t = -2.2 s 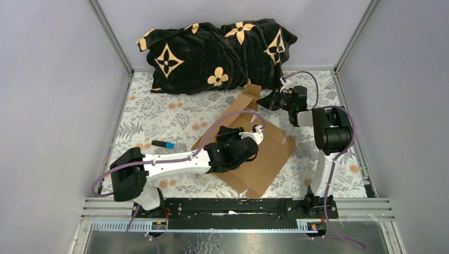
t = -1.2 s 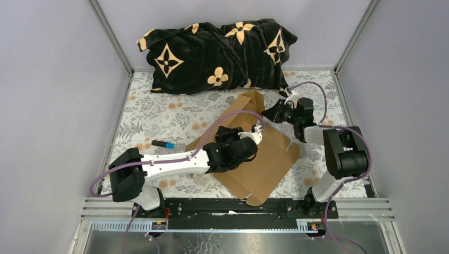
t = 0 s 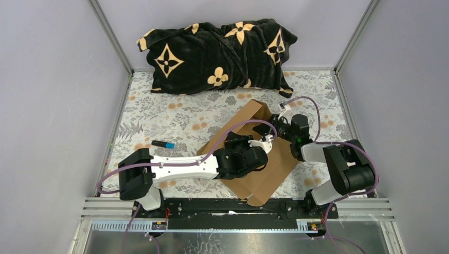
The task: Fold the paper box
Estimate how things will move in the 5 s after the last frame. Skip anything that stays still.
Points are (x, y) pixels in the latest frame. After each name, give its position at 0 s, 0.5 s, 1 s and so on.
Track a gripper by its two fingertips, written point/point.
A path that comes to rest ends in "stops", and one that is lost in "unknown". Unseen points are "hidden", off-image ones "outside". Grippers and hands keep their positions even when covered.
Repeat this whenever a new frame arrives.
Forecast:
robot's right gripper: (253, 128)/(253, 128) (252, 126)/(253, 126) (279, 110)/(280, 111) (272, 114)/(273, 117) (267, 110)/(268, 112) (265, 118)/(266, 119) (258, 122)/(259, 123) (250, 117)/(252, 118) (249, 121)/(252, 122) (260, 115)/(264, 115) (257, 113)/(262, 110)

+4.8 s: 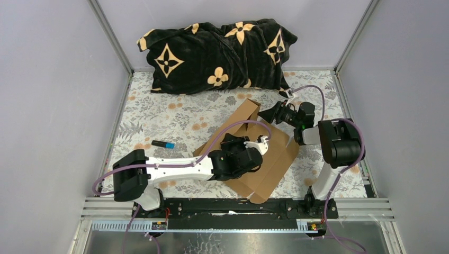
brown cardboard box: (249, 152) (248, 151) (248, 150) (246, 148) (245, 148) (246, 151) (245, 151) (245, 151) (243, 148) (245, 151) (228, 149)
robot's left gripper: (228, 136)/(228, 136) (226, 135)/(226, 135) (226, 135)/(226, 135) (224, 134)/(224, 134) (224, 134)/(224, 134) (225, 136)/(225, 136) (225, 136)/(225, 136) (225, 136)/(225, 136) (223, 134)/(223, 134) (223, 133)/(224, 135) (234, 127)/(239, 135)
robot's right gripper: (259, 113)/(264, 111) (254, 112)/(259, 109) (251, 112)/(253, 108) (246, 110)/(246, 109) (243, 109)/(244, 109) (247, 115)/(248, 114) (241, 117)/(245, 114) (241, 114)/(242, 113) (236, 111)/(236, 111) (243, 113)/(243, 113) (250, 117)/(250, 117)

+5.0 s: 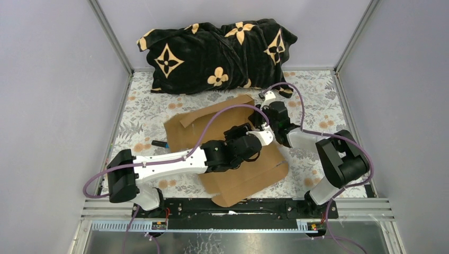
brown cardboard box: (228, 149) (237, 155) (244, 163) (242, 161) (237, 147) (238, 153) (224, 151) (225, 150) (226, 149) (231, 149) (232, 146)
robot's left gripper: (234, 127)/(239, 135) (230, 106)/(240, 114) (194, 79)/(206, 82) (189, 106)/(198, 107) (187, 106)/(196, 106) (192, 108)/(201, 108) (194, 109)/(202, 109) (194, 109)/(203, 109) (194, 110)/(203, 110) (187, 107)/(196, 106) (170, 115)/(180, 112)
robot's right gripper: (249, 117)/(250, 117) (258, 119)/(258, 119) (261, 125)/(262, 125) (257, 122)/(257, 122) (257, 116)/(257, 116) (255, 125)/(255, 124) (248, 127)/(249, 126) (246, 127)/(246, 127) (250, 124)/(250, 124) (254, 125)/(255, 125) (257, 125)/(257, 125)

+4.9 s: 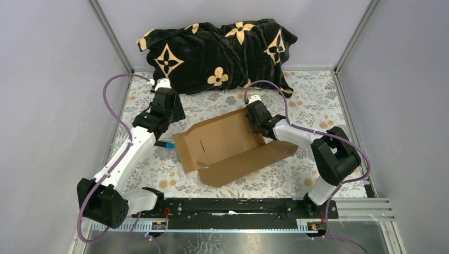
brown cardboard box: (231, 147) (241, 138) (244, 144) (245, 147) (245, 145) (243, 141) (242, 138) stops
robot's left gripper: (172, 113)/(181, 111) (166, 120)/(176, 116) (173, 129)/(184, 125) (185, 127)/(194, 123) (177, 125)/(187, 120) (188, 139)/(196, 133) (195, 150)/(202, 144) (199, 155)/(205, 147) (204, 149)/(208, 145) (205, 145)/(205, 144) (205, 143)/(205, 143)
robot's right gripper: (257, 126)/(257, 126) (271, 120)/(271, 120) (273, 123)/(273, 123) (273, 124)/(273, 124) (272, 123)/(272, 123) (272, 117)/(272, 117) stops

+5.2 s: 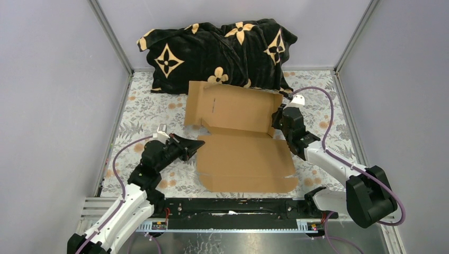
brown cardboard box: (239, 139) (237, 133) (237, 126) (236, 123) (236, 127) (238, 136) (241, 146) (245, 157) (245, 158) (242, 164) (242, 165)
robot's left gripper: (205, 141)/(205, 141) (203, 135)/(203, 135) (203, 127)/(203, 127) (204, 125)/(203, 124) (204, 129)/(199, 126) (189, 125)/(191, 121) (173, 119)/(182, 113) (168, 110)/(171, 108) (187, 120)/(189, 118) (193, 117)/(195, 116) (195, 119)/(197, 118)
robot's right gripper: (274, 114)/(274, 114) (273, 112)/(273, 112) (271, 107)/(271, 107) (270, 106)/(270, 106) (270, 107)/(270, 107) (273, 108)/(273, 108) (275, 116)/(275, 116) (273, 121)/(273, 121) (270, 123)/(270, 123) (261, 128)/(261, 128) (261, 128)/(262, 128)

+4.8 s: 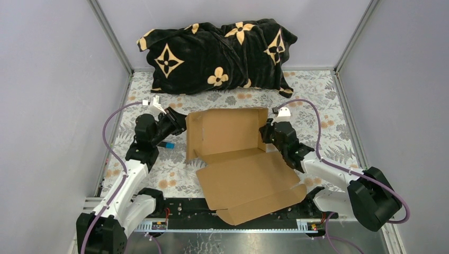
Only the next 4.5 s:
robot's left gripper: (195, 118)/(196, 117) (196, 121)/(198, 120) (199, 129)/(202, 128) (201, 135)/(205, 134) (206, 139)/(211, 137) (206, 139)/(213, 137) (205, 140)/(213, 139) (206, 140)/(212, 138) (204, 142)/(211, 141) (205, 141)/(206, 141)

